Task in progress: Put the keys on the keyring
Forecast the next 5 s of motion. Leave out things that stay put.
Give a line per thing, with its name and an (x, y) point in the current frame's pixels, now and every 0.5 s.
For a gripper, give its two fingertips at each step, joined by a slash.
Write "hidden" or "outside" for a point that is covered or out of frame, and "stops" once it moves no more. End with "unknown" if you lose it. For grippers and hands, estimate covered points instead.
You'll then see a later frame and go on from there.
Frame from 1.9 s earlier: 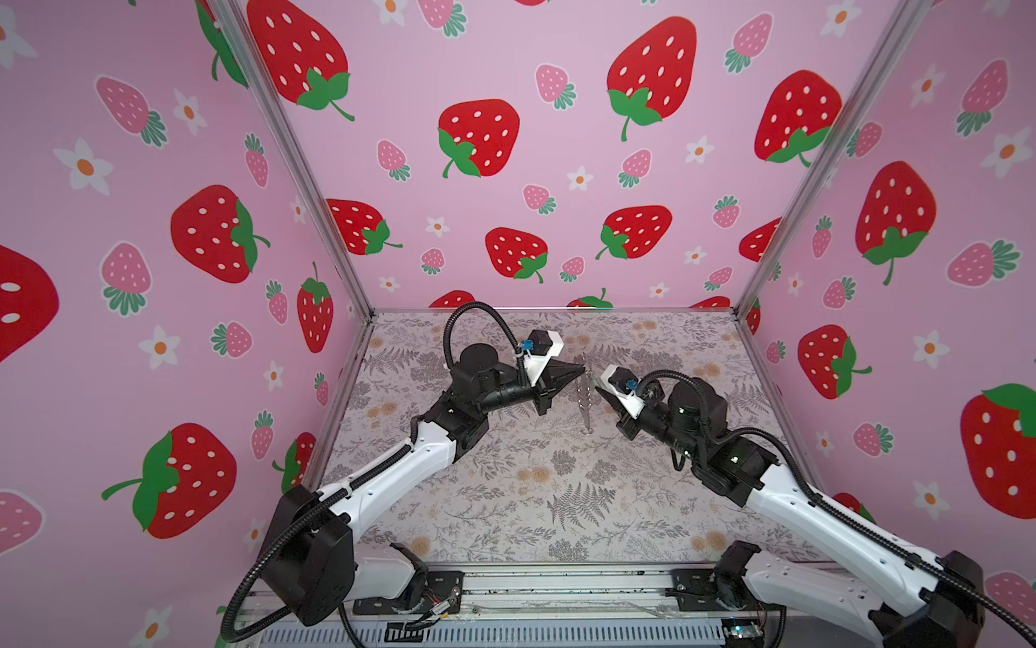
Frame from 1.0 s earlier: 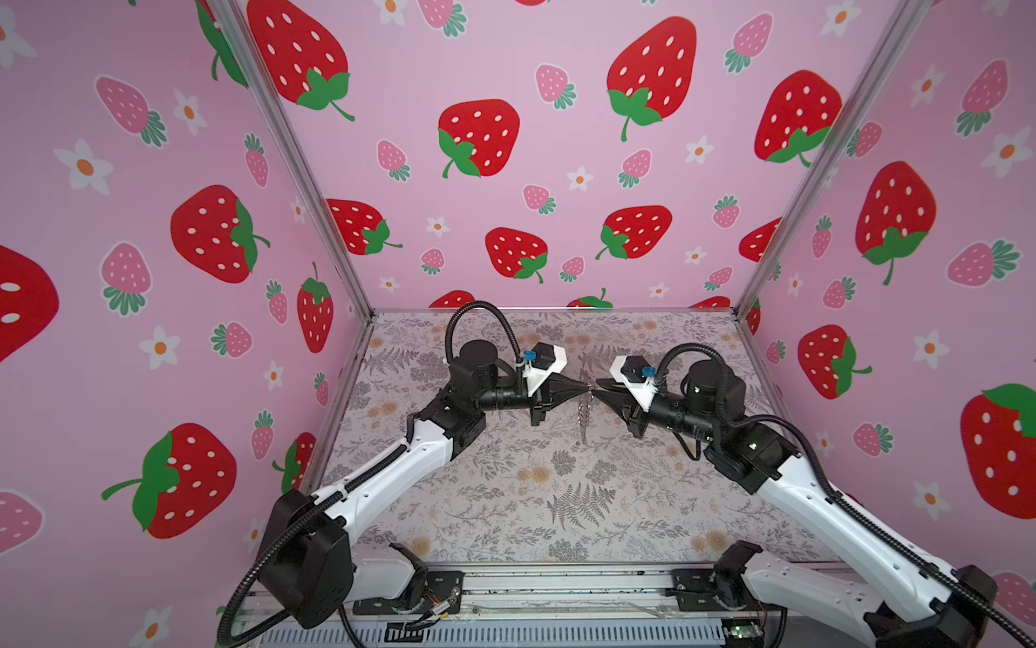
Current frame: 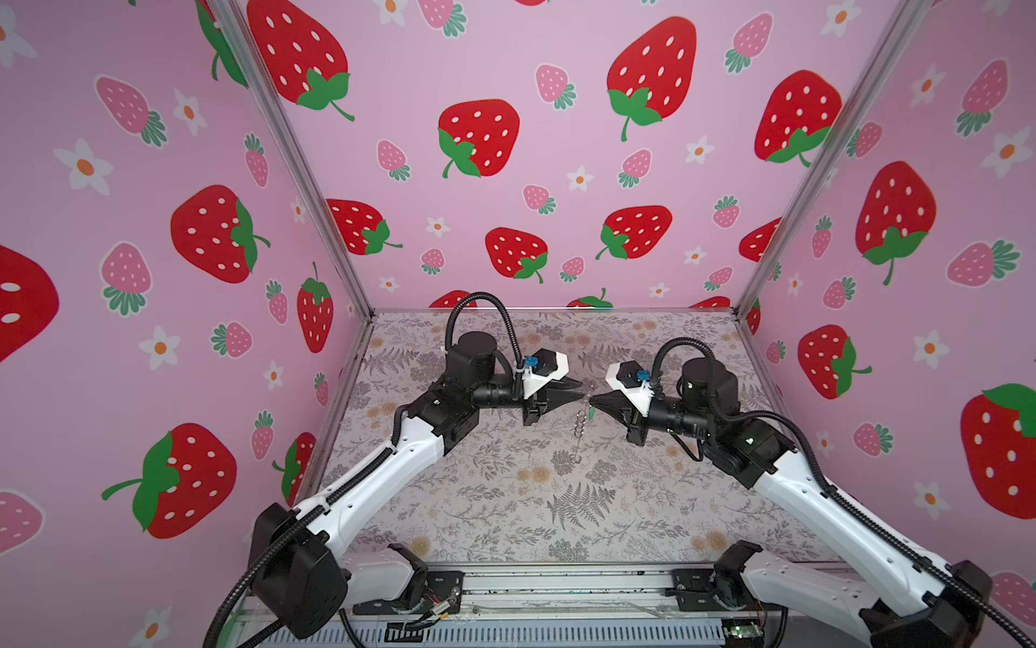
flat metal keyring holder: (583, 411) (580, 413) (579, 415) (578, 416) (578, 410) (580, 405) (580, 397) (589, 397) (590, 387) (591, 381) (584, 394)
key with green tag: (591, 411) (589, 415) hidden hidden hidden hidden hidden hidden hidden (601, 366) (601, 386)
robot's left gripper: (580, 386)/(581, 396) (582, 394)/(583, 405) (585, 395)/(585, 402) (585, 399)/(585, 400) (580, 386)/(580, 386) (580, 375)/(580, 375) (584, 370)/(584, 370) (589, 370)/(589, 370) (588, 362)/(588, 362) (594, 352)/(594, 352) (593, 368)/(593, 368)
robot's right gripper: (591, 400)/(591, 400) (589, 405)/(589, 405) (588, 408)/(588, 408) (588, 407)/(588, 407) (599, 400)/(607, 384) (593, 394)/(602, 378) (588, 385)/(595, 372) (594, 373)/(595, 372) (593, 378)/(593, 377) (600, 379)/(609, 370) (612, 376)/(620, 364)

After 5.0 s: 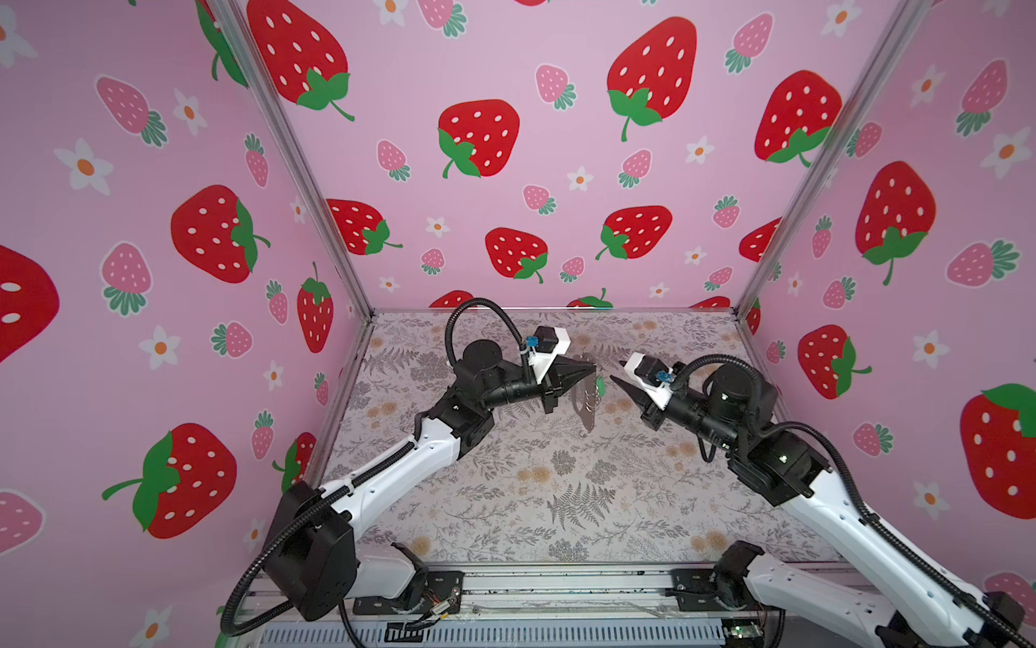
flat metal keyring holder: (584, 394) (580, 403) (584, 407) (588, 410) (589, 413) (588, 414) (584, 417) (583, 420) (581, 415) (575, 400) (585, 398)
key with green tag: (601, 386) (597, 397) (597, 399) (596, 402) hidden hidden hidden hidden (592, 411) (586, 390) (594, 384)
robot's left gripper: (593, 368)/(593, 368) (592, 380)/(592, 380) (591, 383)/(591, 383) (591, 388)/(591, 388) (585, 376)/(588, 391) (582, 383)/(583, 397) (589, 392)/(589, 403) (588, 395)/(588, 401) (590, 395)/(590, 395) (583, 378)/(583, 378) (589, 372)/(589, 372)
robot's right gripper: (612, 376)/(620, 364) (598, 390)/(602, 379) (596, 395)/(600, 385) (598, 391)/(599, 389) (598, 395)/(598, 395) (597, 398)/(597, 398) (595, 401)/(595, 401) (594, 402)/(594, 402) (595, 400)/(596, 397) (599, 398)/(605, 384) (592, 392)/(598, 378)

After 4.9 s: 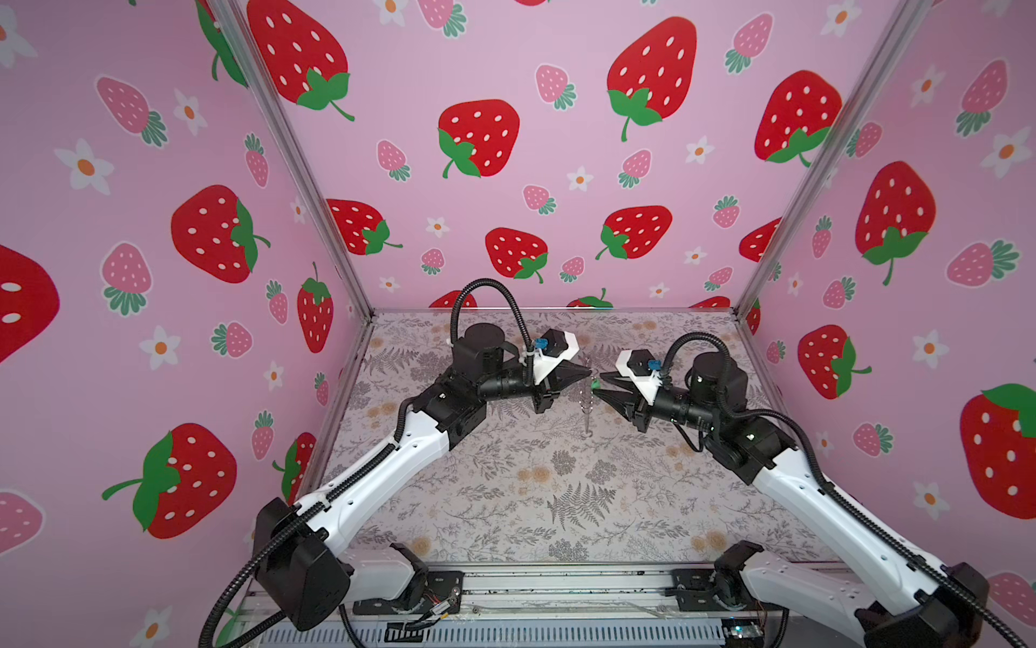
flat metal keyring holder: (586, 399) (582, 397) (576, 398) (580, 403) (581, 408) (585, 412) (536, 431) (527, 447) (537, 456) stops
key with green tag: (594, 384) (593, 383) (592, 386) (595, 390) (597, 388) (588, 387) (545, 405) (553, 426) (573, 443) stops
robot's left gripper: (588, 372)/(588, 372) (591, 372)/(591, 372) (591, 374)/(591, 374) (587, 382)/(587, 382) (582, 387)/(582, 387) (566, 370)/(571, 388) (496, 355)/(513, 370) (485, 365)/(504, 376) (484, 365)/(503, 375) (434, 388)/(474, 398) (412, 409)/(449, 408)
robot's right gripper: (594, 391)/(600, 377) (589, 392)/(595, 378) (583, 396)/(584, 393) (589, 397)/(589, 396) (596, 390)/(597, 389) (589, 385)/(589, 384) (536, 417)/(536, 417) (544, 427)/(545, 427) (578, 449)/(579, 448) (607, 443)/(628, 411) (670, 405)/(708, 398)

